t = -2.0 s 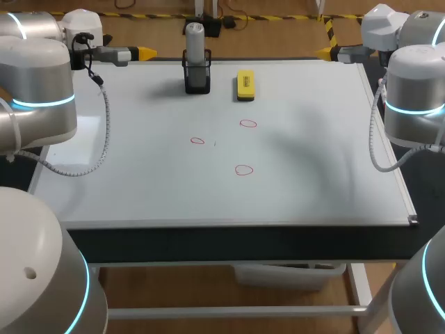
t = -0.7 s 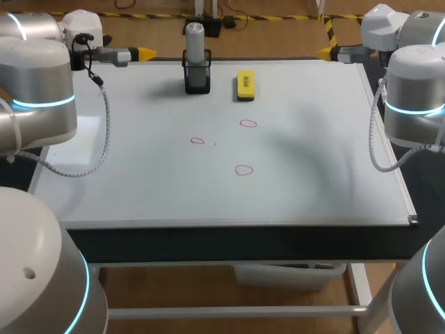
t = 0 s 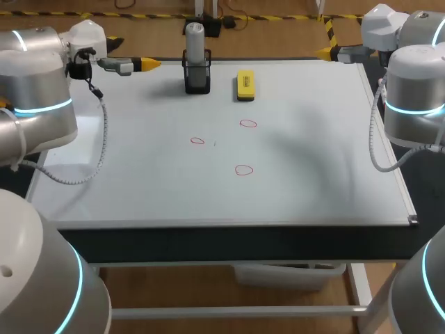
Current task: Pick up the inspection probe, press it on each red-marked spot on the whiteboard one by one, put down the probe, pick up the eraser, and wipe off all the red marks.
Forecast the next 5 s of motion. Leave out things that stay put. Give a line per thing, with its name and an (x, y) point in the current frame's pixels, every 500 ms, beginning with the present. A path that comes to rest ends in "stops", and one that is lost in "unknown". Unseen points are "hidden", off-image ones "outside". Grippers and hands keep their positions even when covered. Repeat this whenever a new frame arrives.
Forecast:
robot's left gripper: (139, 50) (144, 45) (154, 40) (166, 36) (180, 37) (195, 41) (204, 39) stops

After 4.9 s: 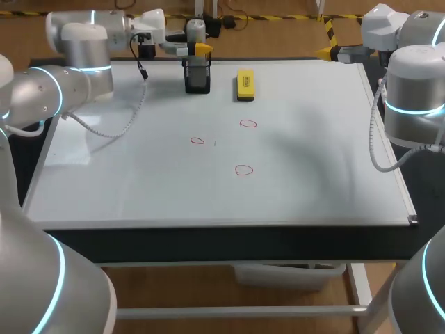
gray inspection probe: (197, 54) (196, 52) (196, 47) (195, 37) (193, 27) (176, 28) (160, 29) (146, 31) (136, 38) (127, 45) (128, 45)
robot's left gripper: (206, 41) (205, 38) (205, 32) (203, 21) (202, 11) (192, 3) (170, 7) (153, 15) (140, 26) (135, 29) (135, 29)

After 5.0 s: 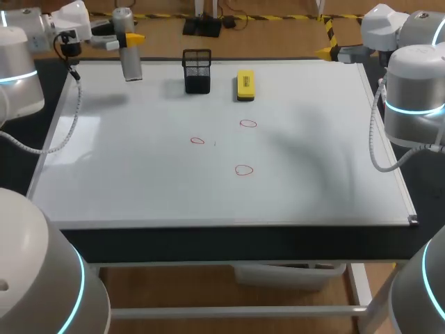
robot's right gripper: (338, 38) (332, 37) (325, 30) (315, 31) (303, 38) (290, 43) (279, 47) (277, 48) (274, 50) (265, 60) (255, 66)

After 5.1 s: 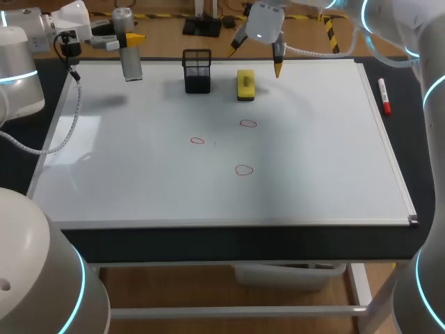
robot's right gripper: (253, 67) (250, 74) (250, 78) (250, 79) (251, 78) (250, 79) (247, 82) (248, 82) (247, 84) (246, 85) (250, 80)

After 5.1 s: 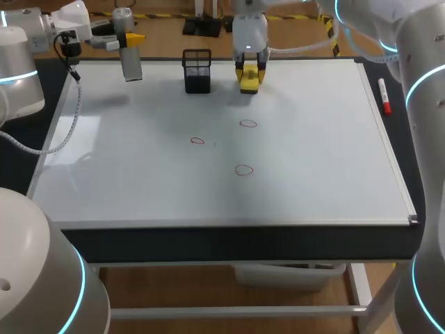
gray inspection probe: (128, 45) (128, 45) (128, 45) (128, 45) (128, 45) (128, 45) (128, 45) (128, 45) (131, 47) (140, 53) (155, 69)
yellow whiteboard eraser: (250, 79) (262, 75) (278, 81) (299, 89) (315, 95) (326, 101) (334, 105) stops
robot's left gripper: (135, 29) (135, 29) (135, 29) (135, 29) (135, 29) (135, 29) (135, 29) (135, 29) (135, 29) (148, 38) (165, 55)
robot's right gripper: (252, 78) (264, 74) (281, 81) (302, 89) (320, 96) (333, 102) (336, 105) stops

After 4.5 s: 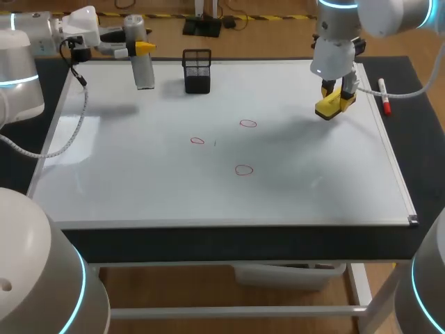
gray inspection probe: (140, 53) (155, 69) (170, 85) (179, 97) (186, 104) (190, 108) (192, 110) (193, 111) (193, 111) (191, 107) (180, 94)
robot's left gripper: (148, 38) (165, 55) (180, 72) (190, 84) (195, 92) (200, 96) (202, 98) (202, 99) (202, 100) (201, 98) (190, 82)

